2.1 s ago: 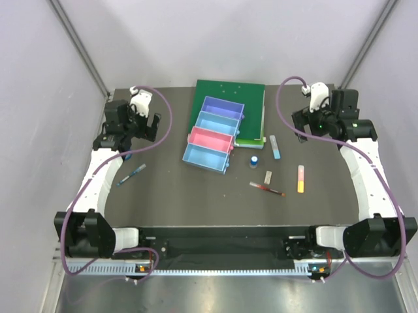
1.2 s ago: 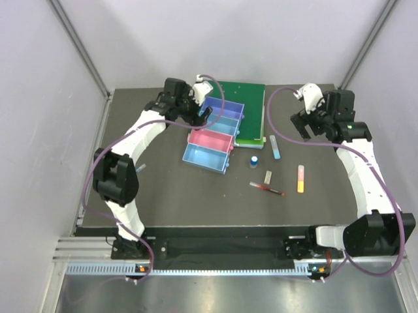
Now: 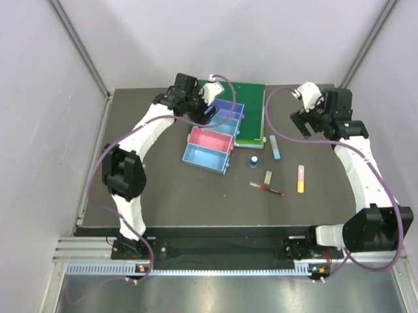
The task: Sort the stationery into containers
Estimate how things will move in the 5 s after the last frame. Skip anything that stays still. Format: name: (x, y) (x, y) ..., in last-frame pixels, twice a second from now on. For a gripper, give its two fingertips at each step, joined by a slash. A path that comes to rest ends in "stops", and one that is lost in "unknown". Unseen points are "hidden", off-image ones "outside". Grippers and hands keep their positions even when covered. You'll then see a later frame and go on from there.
blue, pink and purple four-bin organizer: (214, 134) (214, 134) (214, 134) (214, 134) (214, 134) (214, 135) (214, 137) (209, 144) (202, 150) (200, 154) (199, 156)
robot's left gripper: (199, 109)/(209, 122) (185, 124)/(197, 131) (188, 132)/(196, 137) (189, 135)/(196, 139) (189, 134)/(196, 139) (190, 134)/(196, 138) (191, 135)/(195, 138) (188, 140)/(191, 144) (178, 138)/(182, 144) (174, 137)/(180, 145) (172, 135)/(177, 144)
robot's right gripper: (303, 126)/(324, 110) (301, 123)/(322, 107) (300, 123)/(321, 107) (265, 111)/(284, 100) (236, 106)/(252, 98) (234, 113)/(247, 108) (237, 114)/(243, 111) (236, 127)/(243, 122) (232, 139)/(238, 133) (230, 148)/(234, 141) (231, 159)/(233, 153)

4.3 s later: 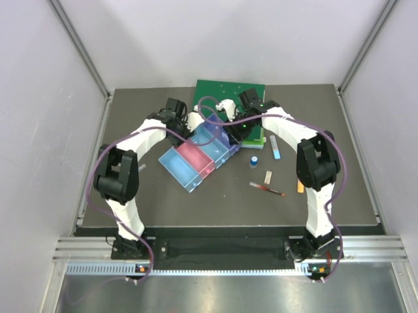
blue, pink and purple four-bin organizer: (200, 153) (199, 155) (198, 157) (197, 160) (197, 162) (196, 165) (195, 167) stops
stack of green folders: (228, 113) (228, 113) (228, 113) (228, 113) (228, 113) (228, 113) (228, 113) (230, 113) (235, 112) (239, 112) (243, 111)
robot's left gripper: (175, 137)/(181, 145) (172, 138)/(177, 146) (170, 130)/(176, 138) (166, 112)/(174, 119) (175, 104)/(181, 110) (176, 102)/(182, 108) (178, 105)/(183, 110) (174, 110)/(180, 114) (175, 109)/(181, 113) (178, 108)/(183, 112) (184, 108)/(188, 110)
robot's right gripper: (230, 144)/(236, 137) (229, 155)/(232, 149) (232, 165)/(234, 158) (233, 149)/(239, 136) (259, 110)/(264, 105) (253, 131)/(254, 128) (249, 144)/(249, 143) (249, 140)/(250, 139) (251, 137)/(251, 136) (250, 128)/(250, 127) (247, 135)/(257, 119)

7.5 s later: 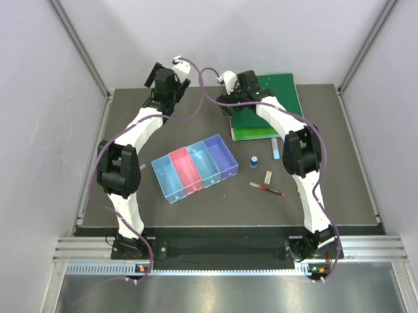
stack of green folders: (265, 107) (272, 107) (279, 106) (287, 106) (294, 106) (301, 106) (309, 105) (316, 105) (318, 105) stops
robot's left gripper: (154, 78)/(174, 88) (154, 80)/(173, 91) (154, 81)/(173, 92) (146, 81)/(166, 91) (145, 82)/(166, 91) (145, 79)/(166, 88) (147, 80)/(168, 88) stops
robot's right gripper: (224, 113)/(238, 100) (224, 116)/(237, 102) (228, 112)/(242, 98) (239, 108)/(254, 95) (262, 105)/(277, 94) (278, 106)/(294, 94) (280, 107)/(296, 95) (252, 108)/(267, 95) (256, 114)/(271, 103) (266, 110)/(282, 99) (265, 110)/(280, 99)

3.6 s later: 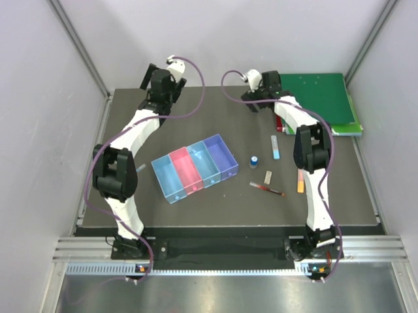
robot's left gripper: (149, 80)/(169, 88) (149, 80)/(169, 89) (149, 80)/(169, 89) (150, 80)/(170, 89) (158, 90)/(176, 103) (122, 82)/(145, 88) (114, 85)/(139, 91) (113, 83)/(138, 90) (103, 91)/(129, 95) (104, 93)/(129, 97) (107, 93)/(132, 98)
robot's right gripper: (252, 108)/(267, 95) (257, 113)/(272, 102) (266, 110)/(282, 99) (263, 110)/(279, 98) (255, 104)/(271, 91) (237, 129)/(249, 114) (216, 147)/(228, 135) (210, 160)/(219, 150) (210, 165)/(216, 159) (214, 155)/(214, 155) (214, 150)/(214, 150)

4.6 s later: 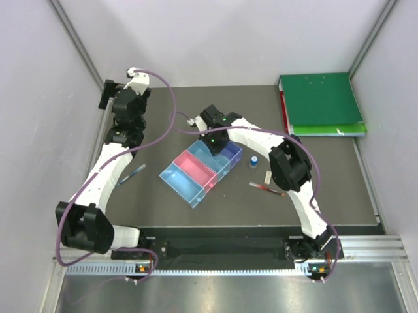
blue, pink and purple four-bin organizer: (201, 168) (201, 161) (214, 140) (227, 131) (230, 131) (232, 133) stops
robot's left gripper: (104, 93)/(129, 97) (109, 93)/(133, 99) (110, 88)/(134, 95) (111, 81)/(135, 88) (112, 80)/(136, 88) (112, 80)/(136, 88) (113, 81)/(137, 88) (114, 80)/(138, 88) (115, 81)/(140, 88) stops
robot's right gripper: (214, 155)/(214, 154) (215, 149)/(215, 149) (227, 137)/(227, 137) (244, 129)/(245, 129) (247, 130)/(247, 130) (250, 133)/(250, 133) stops

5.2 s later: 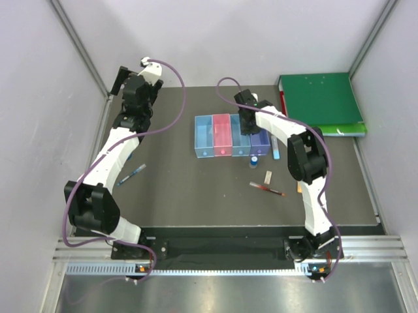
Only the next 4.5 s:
small blue-capped bottle: (253, 162) (253, 162) (253, 162) (253, 162) (253, 162) (253, 162) (252, 160) (251, 138) (253, 120) (258, 112)
robot's left gripper: (119, 81)/(143, 89) (122, 81)/(146, 89) (131, 89)/(154, 99) (134, 89)/(156, 99) (136, 88)/(159, 99) (137, 87)/(159, 99) (137, 87)/(159, 98) (137, 87)/(160, 98) (139, 87)/(161, 98) (142, 87)/(163, 98)
robot's right gripper: (247, 134)/(253, 133) (245, 124)/(255, 123) (245, 121)/(266, 110) (246, 161)/(258, 149) (250, 169)/(260, 159) (250, 167)/(257, 159) (250, 160)/(254, 156) (244, 145)/(248, 141) (256, 112)/(260, 109) (258, 113)/(262, 110)

